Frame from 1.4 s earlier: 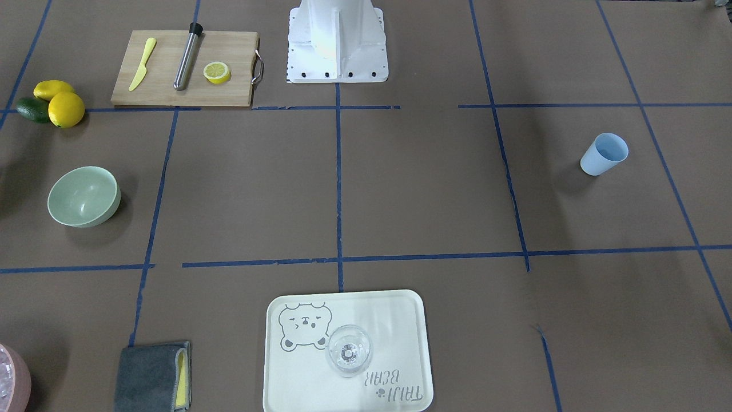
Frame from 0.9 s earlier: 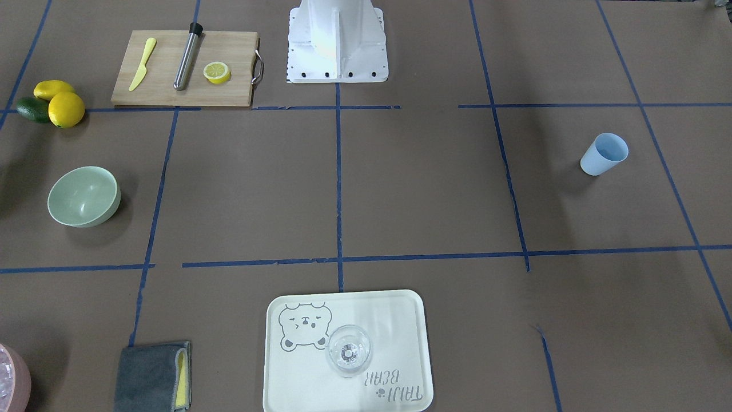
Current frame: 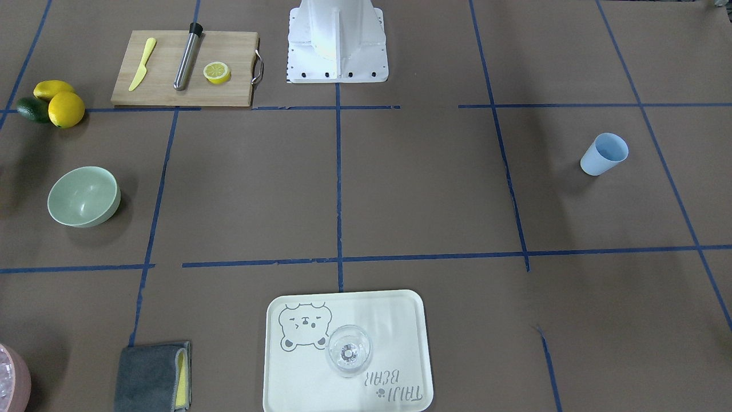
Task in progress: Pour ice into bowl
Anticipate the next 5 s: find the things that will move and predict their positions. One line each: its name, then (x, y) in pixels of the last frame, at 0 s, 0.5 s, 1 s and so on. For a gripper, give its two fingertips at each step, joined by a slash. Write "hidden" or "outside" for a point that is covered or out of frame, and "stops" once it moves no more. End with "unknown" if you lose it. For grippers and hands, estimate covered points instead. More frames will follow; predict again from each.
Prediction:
light green bowl: (84, 197) (84, 197) (84, 197) (87, 196) (91, 194) (161, 185) (258, 174) (356, 162) (384, 165) (397, 170) (402, 173)
robot's right gripper: outside (47, 186)/(4, 193) (75, 198)/(35, 202) (79, 200)/(49, 203) (69, 202)/(66, 202) (102, 195)/(100, 196) (230, 182)/(228, 182) (335, 159)/(333, 159) (369, 162)/(367, 161) (373, 167)/(371, 167) (377, 169)/(373, 169)

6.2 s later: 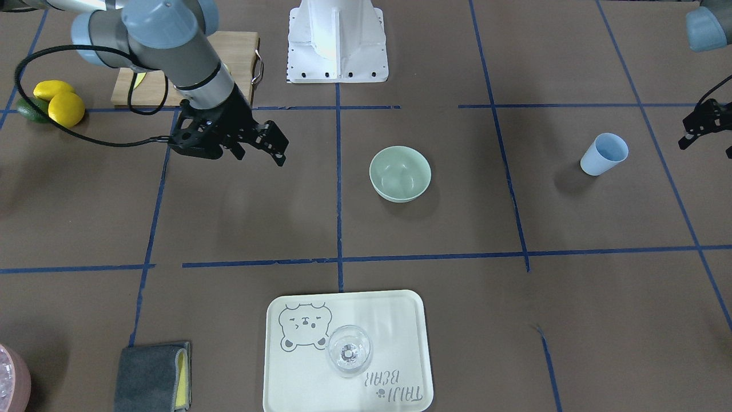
robot's left gripper: (727, 156)/(683, 147) (677, 140)/(637, 130) (672, 133)/(631, 122) (668, 133)/(626, 126) (640, 133)/(602, 131) (630, 131)/(594, 132) (613, 128)/(578, 131) (618, 137)/(583, 140) (613, 145)/(579, 148) (615, 150)/(580, 154) (619, 159)/(585, 164)
robot's right gripper: (284, 163)/(247, 157) (249, 162)/(212, 156) (244, 164)/(207, 157) (243, 162)/(206, 156) (244, 162)/(208, 156) (245, 162)/(208, 156) (244, 163)/(207, 156) (230, 163)/(193, 156) (227, 163)/(190, 156) (222, 164)/(185, 158) (222, 164)/(184, 159)

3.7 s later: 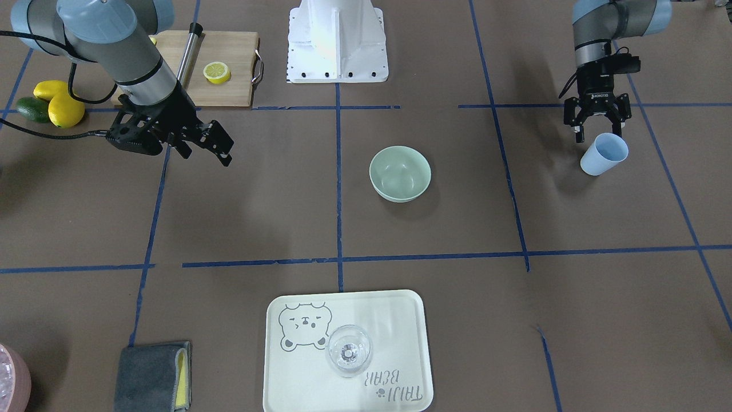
light blue cup: (604, 153) (605, 154) (605, 154) (606, 154) (606, 154) (606, 153) (558, 149) (492, 144) (451, 143) (447, 149) (443, 154)
robot's left gripper: (617, 140)/(582, 143) (610, 148)/(576, 151) (621, 153)/(586, 157) (622, 162)/(588, 167) (629, 166)/(598, 172) (623, 168)/(596, 171) (570, 168)/(540, 165) (492, 163)/(459, 157) (463, 160)/(434, 160) (452, 169)/(435, 174) (443, 170)/(442, 176)

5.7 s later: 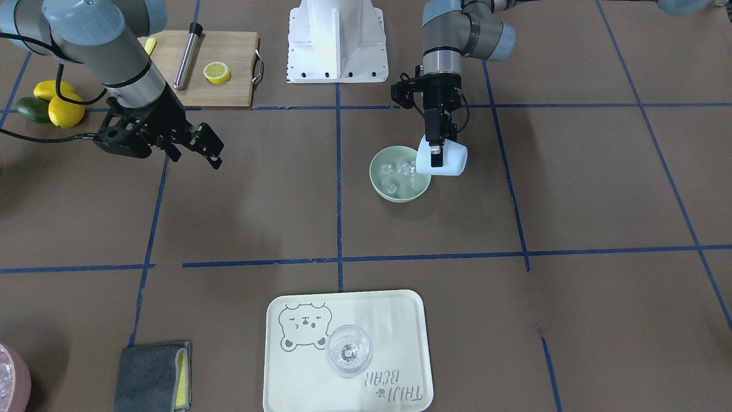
light blue cup: (440, 157) (438, 151) (435, 145) (479, 147) (523, 149) (567, 151) (612, 153) (610, 157) (607, 161) stops
robot's left gripper: (437, 168)/(446, 171) (431, 167)/(441, 171) (435, 158)/(438, 163) (478, 162)/(459, 164) (535, 166)/(504, 167) (586, 164)/(558, 164) (622, 168)/(597, 167) (620, 175)/(594, 176) (618, 177)/(591, 178) stops

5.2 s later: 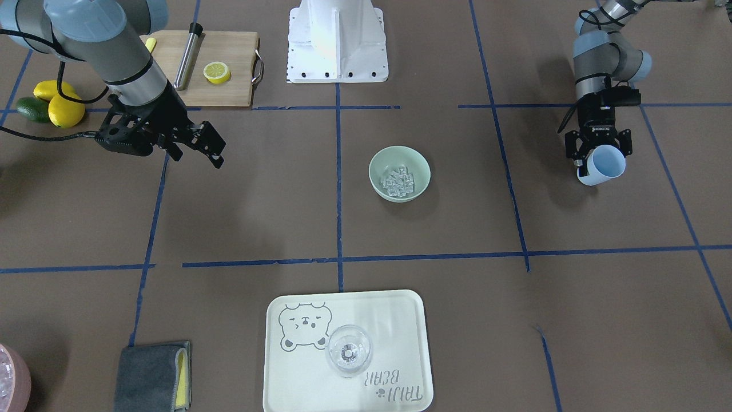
light green bowl: (400, 174) (400, 174) (400, 174) (400, 174) (400, 174) (400, 174) (400, 174) (400, 174) (400, 174) (400, 174) (384, 173)
ice cubes: (397, 181) (397, 181) (397, 181) (397, 181) (397, 181) (397, 181) (397, 181) (397, 181) (397, 181) (397, 181) (382, 180)
robot's left gripper: (616, 176)/(585, 177) (611, 174)/(575, 173) (613, 159)/(578, 156) (602, 151)/(567, 147) (599, 133)/(564, 124) (631, 125)/(593, 115) (667, 128)/(626, 116) (700, 154)/(656, 142) (726, 174)/(679, 162) stops
robot's right gripper: (219, 165)/(182, 159) (219, 164)/(182, 158) (220, 162)/(182, 156) (219, 157)/(181, 152) (223, 155)/(185, 151) (248, 147)/(210, 145) (294, 138)/(257, 137) (348, 155)/(312, 150) (389, 172)/(353, 164) (390, 173)/(358, 166) (375, 173)/(370, 172)

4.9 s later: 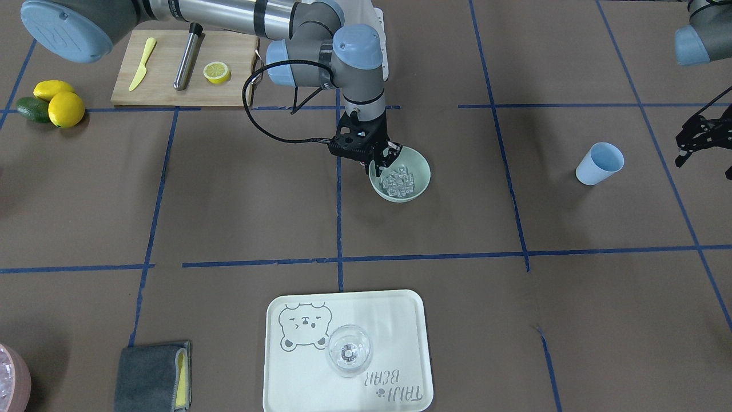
light green bowl: (400, 174) (333, 169) (266, 164) (199, 160) (138, 164) (109, 169) (102, 171) stops
ice cubes: (397, 181) (334, 176) (272, 172) (210, 169) (151, 172) (122, 176) (116, 178) stops
robot's left gripper: (727, 176)/(680, 164) (726, 171)/(680, 159) outside/(698, 156) outside outside outside outside outside outside outside outside
robot's right gripper: (380, 174)/(367, 171) (342, 169)/(340, 169) (250, 163)/(248, 163) (177, 162)/(175, 162) (107, 167)/(105, 167) (84, 174)/(83, 174) (84, 177)/(81, 177) (77, 173)/(49, 173) (4, 169)/outside outside outside

